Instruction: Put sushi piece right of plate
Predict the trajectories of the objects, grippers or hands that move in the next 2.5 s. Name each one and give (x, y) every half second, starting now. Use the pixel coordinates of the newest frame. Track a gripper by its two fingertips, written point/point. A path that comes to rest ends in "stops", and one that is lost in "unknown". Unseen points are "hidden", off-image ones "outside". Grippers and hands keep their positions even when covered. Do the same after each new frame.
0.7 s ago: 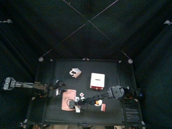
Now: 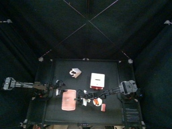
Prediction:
robot's right gripper: (77, 102)/(77, 98) (83, 97)/(83, 94) (86, 96)/(86, 93) (85, 97)/(87, 92) stops

